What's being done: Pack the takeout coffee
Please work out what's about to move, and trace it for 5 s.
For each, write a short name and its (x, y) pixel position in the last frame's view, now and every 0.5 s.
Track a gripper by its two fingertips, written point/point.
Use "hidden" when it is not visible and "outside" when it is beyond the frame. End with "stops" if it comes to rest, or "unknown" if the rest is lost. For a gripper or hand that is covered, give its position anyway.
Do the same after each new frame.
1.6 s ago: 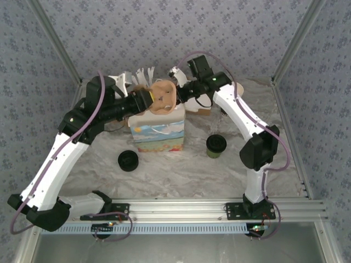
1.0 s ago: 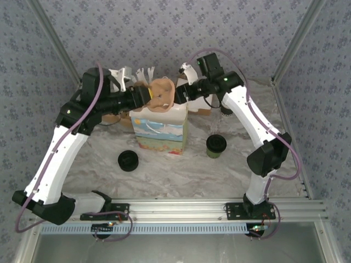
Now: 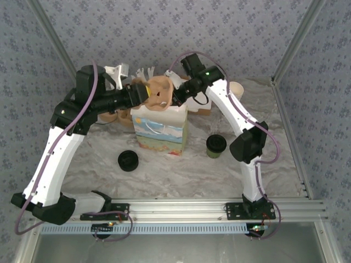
printed paper bag: (160, 128) (162, 132) (164, 134) (165, 134) (167, 133) (168, 134) (168, 135) (168, 134) (168, 133) stops
brown pulp cup carrier: (152, 94) (158, 100) (162, 105) (161, 110) (160, 114) (160, 114) (161, 114) stops
robot's left gripper: (144, 94)/(149, 92) (151, 98)/(157, 98) (157, 110)/(162, 110) (158, 115)/(163, 115) (156, 116)/(161, 117) (154, 113)/(159, 115) (153, 110)/(158, 111) (155, 112)/(161, 115) stops
robot's right gripper: (166, 103)/(167, 102) (168, 107)/(168, 107) (173, 110)/(173, 110) (175, 111)/(175, 111) (179, 111)/(179, 111) (180, 113)/(181, 113) (180, 115)/(180, 114) (180, 115)/(180, 115) (179, 116)/(180, 116) (179, 117)/(181, 116) (189, 108)/(198, 108)

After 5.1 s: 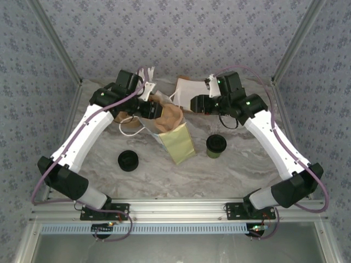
printed paper bag: (168, 130) (169, 132) (170, 135) (170, 136) (170, 136) (170, 136) (170, 138) (170, 138) (171, 139) stops
brown pulp cup carrier: (163, 113) (167, 118) (170, 122) (172, 124) (171, 125) (171, 125) (169, 126) (168, 127) (170, 130) (171, 133) (171, 134)
robot's left gripper: (156, 112)/(162, 113) (165, 115)/(170, 118) (166, 120)/(171, 123) (166, 120)/(170, 124) (166, 119)/(170, 124) (166, 119)/(171, 124) (165, 120)/(169, 125) (164, 121)/(168, 127) (166, 123)/(170, 129) (170, 129)/(173, 135) (170, 131)/(173, 137)
robot's right gripper: (191, 106)/(200, 106) (186, 104)/(197, 104) (189, 108)/(192, 109) (193, 107)/(198, 107) (189, 109)/(202, 112) (186, 115)/(196, 118) (192, 112)/(193, 113) (189, 111)/(190, 112) stops

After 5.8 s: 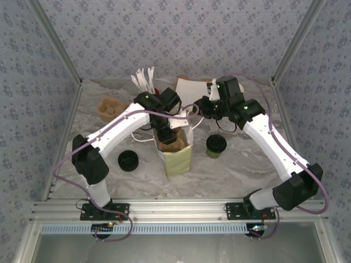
brown pulp cup carrier: (171, 136) (169, 137) (170, 139) (170, 142) (170, 144) stops
robot's left gripper: (169, 135)/(172, 141) (169, 137)/(171, 143) (169, 138)/(171, 144) (169, 141)/(171, 147) (168, 143)/(171, 152) (168, 138)/(172, 154) (171, 125)/(177, 144) (166, 105)/(177, 126) (142, 96)/(162, 114) (135, 104)/(156, 119) (158, 110)/(175, 127)
robot's right gripper: (193, 109)/(194, 109) (194, 108)/(195, 109) (194, 108)/(197, 109) (195, 107)/(197, 108) (195, 107)/(197, 108) (195, 107)/(197, 108) (195, 107)/(197, 108) (195, 106)/(197, 107) (193, 94)/(193, 94) (192, 93)/(199, 94) (229, 112)/(236, 116)

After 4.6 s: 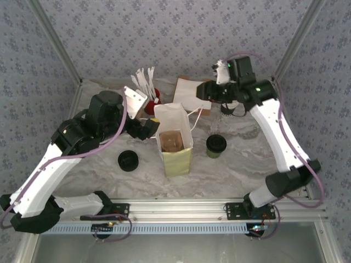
printed paper bag: (174, 140) (174, 140) (174, 140) (174, 140) (174, 140) (174, 140) (175, 138) (175, 134) (175, 118) (174, 116) (174, 115)
brown pulp cup carrier: (172, 146) (172, 146) (172, 146) (172, 146) (172, 146) (172, 146) (173, 144) (174, 140) (173, 124) hidden (174, 123)
robot's left gripper: (136, 105)/(156, 120) (172, 111)/(188, 130) (222, 130)/(233, 150) (217, 133)/(229, 151) (204, 114)/(218, 135) (156, 91)/(175, 107) (128, 104)/(150, 115) (134, 106)/(155, 117) (146, 113)/(165, 127) (173, 123)/(188, 140) (204, 131)/(217, 149)
robot's right gripper: (197, 93)/(204, 95) (235, 116)/(242, 120) (251, 117)/(256, 123) (255, 117)/(260, 123) (233, 119)/(239, 124) (195, 139)/(205, 138) (185, 129)/(194, 128) (190, 122)/(190, 122) (186, 101)/(186, 101) (183, 96)/(188, 95) (193, 85)/(201, 85)

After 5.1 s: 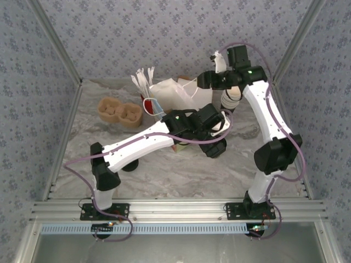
green coffee cup with black lid: (216, 146) (216, 146) (216, 146) (216, 146) (216, 146) (216, 147) (217, 147) (212, 141) (203, 132) (193, 122) (180, 110)
robot's left gripper: (207, 130)/(219, 148) (211, 134)/(223, 150) (213, 132)/(225, 147) (213, 131)/(225, 146) (210, 134)/(222, 149) (210, 137)/(221, 150) (211, 138)/(220, 149) (213, 140)/(221, 150) (206, 128)/(215, 141) (170, 104)/(182, 115) (150, 91)/(164, 99)
robot's right gripper: (197, 83)/(206, 84) (223, 81)/(233, 83) (233, 85)/(242, 88) (234, 85)/(243, 89) (234, 85)/(243, 89) (234, 85)/(243, 88) (235, 85)/(244, 89) (235, 85)/(244, 89) (246, 85)/(254, 92) (212, 106)/(222, 111) (187, 102)/(197, 104)

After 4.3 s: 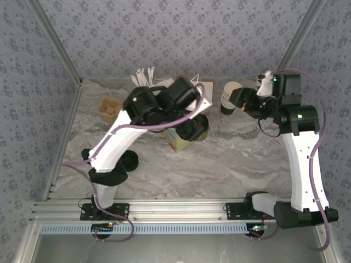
printed paper bag: (174, 115) (174, 116) (173, 116) (172, 117) (170, 126) (170, 136) (170, 140) stops
brown pulp cup carrier: hidden hidden hidden (172, 124) (171, 132) (171, 140) (171, 145) (170, 146) (169, 145) stops
green coffee cup with black lid: (198, 127) (185, 115) (172, 103) (160, 91) (161, 98) (162, 105) (162, 111) (163, 118) (163, 123) stops
robot's left gripper: (188, 118)/(198, 130) (158, 96)/(171, 106) (149, 89)/(164, 96) (147, 86)/(162, 94) (149, 91)/(163, 99) (149, 99)/(162, 106) (152, 104)/(164, 112) (153, 110)/(165, 117) (156, 114)/(168, 121) (155, 113)/(167, 119) (157, 115)/(170, 120)
robot's right gripper: (230, 97)/(239, 104) (193, 105)/(203, 108) (184, 99)/(194, 100) (184, 101)/(185, 100) (181, 108)/(182, 108) (184, 114)/(185, 113) (185, 120)/(186, 120) (184, 123)/(184, 122) (186, 124)/(186, 124) (185, 125)/(186, 125) (185, 128)/(186, 128)

